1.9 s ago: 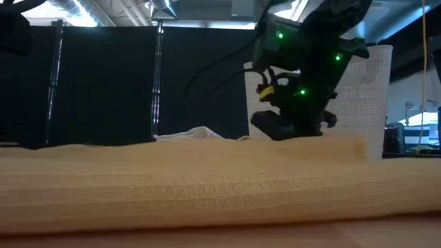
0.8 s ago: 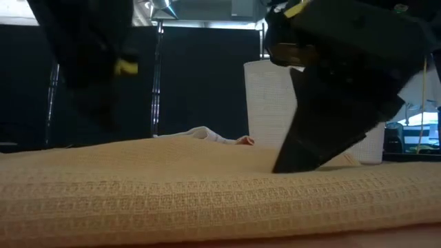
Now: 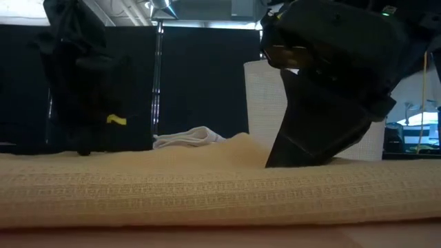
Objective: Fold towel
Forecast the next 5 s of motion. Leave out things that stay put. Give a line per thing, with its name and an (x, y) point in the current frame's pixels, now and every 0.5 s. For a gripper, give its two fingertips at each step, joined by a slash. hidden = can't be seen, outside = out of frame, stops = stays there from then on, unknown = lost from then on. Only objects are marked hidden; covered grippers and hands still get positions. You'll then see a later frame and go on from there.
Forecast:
left gripper: (81, 154)/(87, 154) (48, 120)/(54, 119) (28, 100)/(34, 98) outside outside outside outside outside outside outside (0, 152)/(1, 149)
right gripper: (263, 174)/(267, 176) (291, 108)/(296, 109) (300, 101)/(305, 103) (286, 148)/(291, 149) (291, 158)/(299, 157) (287, 147)/(298, 144) (286, 157)/(298, 156) (281, 153)/(286, 153) (300, 146)/(305, 147) (302, 139)/(308, 141) (298, 132)/(305, 134)

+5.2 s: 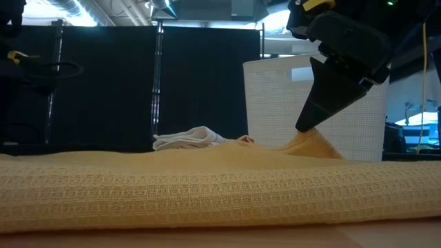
yellow waffle towel: (208, 184) (207, 183) (205, 176) (203, 164) (203, 135) (209, 122) (219, 118) (216, 125) (210, 134) (204, 144) (199, 154)
left gripper: (0, 152)/(1, 149) (0, 146)/(1, 145) (1, 121)/(4, 119) (3, 84)/(10, 79) outside outside outside outside outside (11, 87)/(17, 83) (24, 104)/(30, 100)
right gripper: (297, 129)/(303, 132) (297, 129)/(304, 132) (310, 105)/(316, 108) (331, 66)/(336, 70) outside outside outside outside outside (304, 76)/(309, 77) (301, 102)/(307, 105)

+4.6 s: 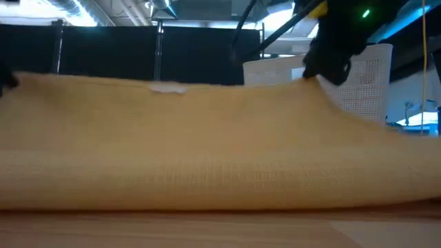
yellow waffle towel: (203, 146) (198, 156) (201, 161) (209, 170) (210, 172) (210, 172) (210, 172) (216, 167) (231, 156) (217, 177) (214, 179)
left gripper: (11, 87)/(17, 83) (27, 108)/(33, 105) (38, 119)/(47, 113) (38, 139)/(53, 129) (28, 122)/(41, 113) (10, 106)/(19, 101) (3, 102)/(10, 97) (2, 102)/(8, 97) (0, 102)/(3, 97) outside outside
right gripper: (304, 76)/(309, 77) (300, 109)/(306, 112) (298, 115)/(308, 117) (294, 132)/(310, 133) (308, 114)/(322, 111) (352, 85)/(361, 87) outside outside outside outside (355, 165)/(362, 167)

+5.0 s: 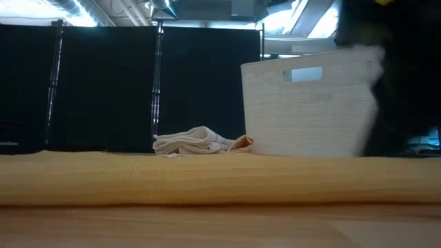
yellow waffle towel: (214, 179) (212, 185) (211, 192) (210, 195) (208, 196) stops
left gripper: outside outside (14, 118)/(22, 117) (39, 146)/(51, 146) (34, 146)/(48, 145) (33, 130)/(50, 127) (11, 153)/(28, 151) (1, 153)/(15, 148) (6, 151)/(14, 148) stops
right gripper: (355, 165)/(362, 167) (330, 142)/(337, 145) (304, 119)/(312, 123) (300, 112)/(307, 117) (299, 112)/(306, 117) (298, 112)/(306, 117) (297, 110)/(305, 116) (301, 111)/(308, 117) (315, 114)/(322, 118) (313, 149)/(320, 149) (320, 158)/(327, 158)

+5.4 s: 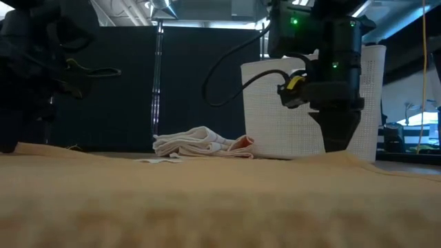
left gripper: (6, 152)/(12, 149) (6, 152)/(13, 149) (10, 153)/(16, 150) (10, 154)/(16, 150) (11, 154)/(17, 150) (12, 154)/(18, 150) (12, 154)/(18, 150) stops
right gripper: (329, 158)/(336, 158) (322, 144)/(327, 145) (328, 135)/(334, 136) (314, 140)/(323, 140) (321, 118)/(329, 120) (329, 127)/(340, 132) (324, 151)/(339, 155) (318, 158)/(332, 162) (310, 151)/(322, 156) (301, 145)/(309, 145) (301, 148)/(303, 140)

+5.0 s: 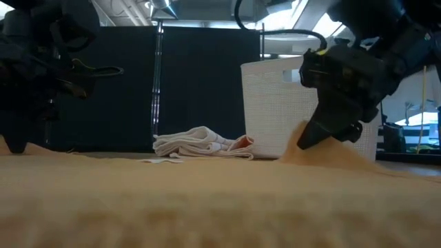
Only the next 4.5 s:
yellow waffle towel: (209, 194) (209, 193) (208, 183) (207, 188) (205, 193) (208, 196) stops
left gripper: (15, 153)/(21, 150) (18, 146)/(24, 143) (21, 121)/(27, 118) (10, 130)/(32, 125) (0, 139)/(38, 132) (17, 134)/(45, 124) (20, 165)/(36, 160) (14, 167)/(36, 160) outside outside
right gripper: (301, 148)/(303, 140) (299, 145)/(302, 137) (296, 116)/(299, 110) (295, 116)/(299, 115) (293, 115)/(300, 120) (294, 114)/(290, 101) (311, 155)/(308, 150) (312, 158)/(308, 153) (302, 98)/(298, 94) (289, 23)/(285, 19)

